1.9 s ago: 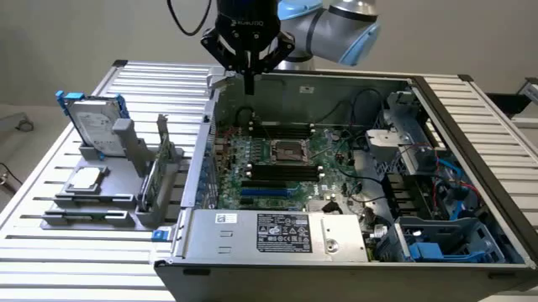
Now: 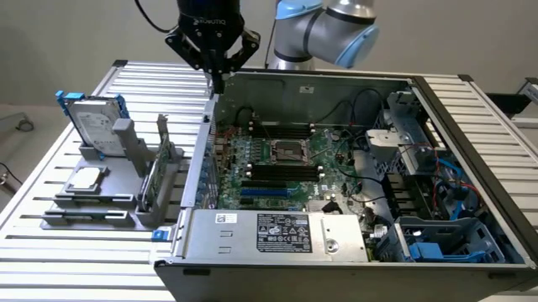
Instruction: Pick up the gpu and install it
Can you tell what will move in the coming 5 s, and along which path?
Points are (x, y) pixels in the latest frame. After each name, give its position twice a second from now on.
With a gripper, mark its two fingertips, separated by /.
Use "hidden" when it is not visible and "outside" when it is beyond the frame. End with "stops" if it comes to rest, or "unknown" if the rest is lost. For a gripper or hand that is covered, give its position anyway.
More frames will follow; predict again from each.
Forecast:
gripper: (219, 90)/(219, 90) (205, 90)/(205, 90) (191, 92)/(191, 92) (177, 93)/(177, 93) (163, 96)/(163, 96) (149, 98)/(149, 98) (141, 99)/(140, 99) (139, 100)/(139, 100) stops

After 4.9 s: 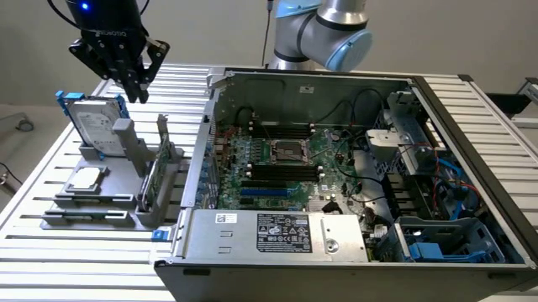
gripper: (142, 100)/(137, 100) (148, 102)/(132, 101) (149, 109)/(132, 108) (148, 117)/(132, 116) (148, 126)/(132, 125) (148, 134)/(131, 134) (148, 142)/(132, 141) (149, 146)/(133, 145) (151, 150)/(135, 149) (152, 153)/(137, 153) (154, 157)/(139, 156)

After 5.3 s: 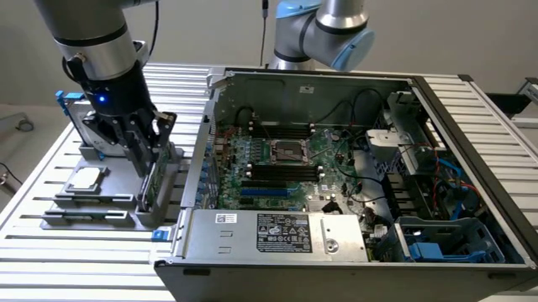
gripper: (155, 159)/(140, 158) (157, 162)/(142, 162) (158, 166)/(143, 165) (159, 169)/(145, 168) (160, 169)/(146, 169) (160, 169)/(146, 169) (160, 170)/(145, 170) stops

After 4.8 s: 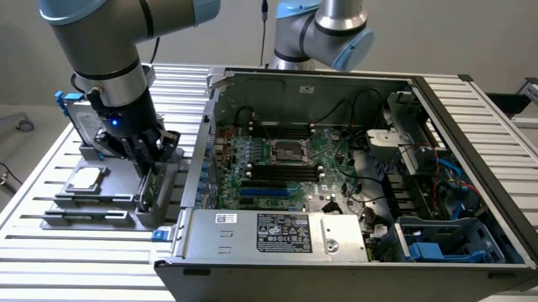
green graphics card: (154, 173) (154, 173) (155, 172) (155, 172) (155, 172) (154, 170) (152, 167) (150, 161) (147, 155) (144, 147) (140, 137)
gripper: (156, 171)/(147, 170) (157, 171)/(148, 170) (158, 171)/(149, 170) (158, 171)/(149, 170) (158, 171)/(149, 170) (157, 167)/(148, 167) (156, 163)/(147, 162) (154, 157)/(145, 156) (151, 148)/(141, 147) (147, 138)/(137, 138) (143, 128)/(133, 128)

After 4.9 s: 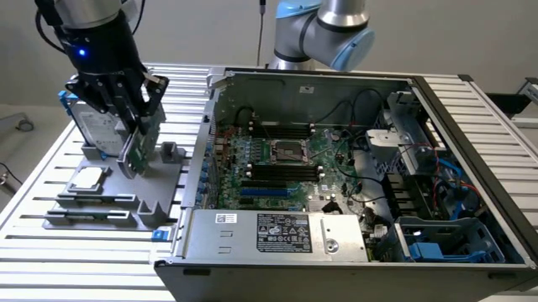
green graphics card: (140, 139) (140, 129) (144, 120) (156, 115) (167, 110) (179, 105) (195, 104) (210, 105) (224, 107) (241, 111) (258, 115)
gripper: (144, 130)/(134, 130) (141, 119)/(130, 119) (145, 108)/(134, 107) (154, 96)/(142, 95) (168, 89)/(156, 89) (185, 88)/(173, 88) (201, 88)/(189, 88) (218, 89)/(206, 88) (234, 91)/(222, 90) (250, 96)/(238, 95) (266, 101)/(254, 101)

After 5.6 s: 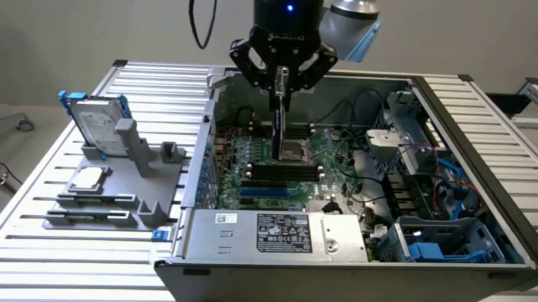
green graphics card: (279, 121) (283, 122) (287, 123) (290, 124) stops
gripper: (283, 107)/(272, 107) (295, 110)/(284, 109) stops

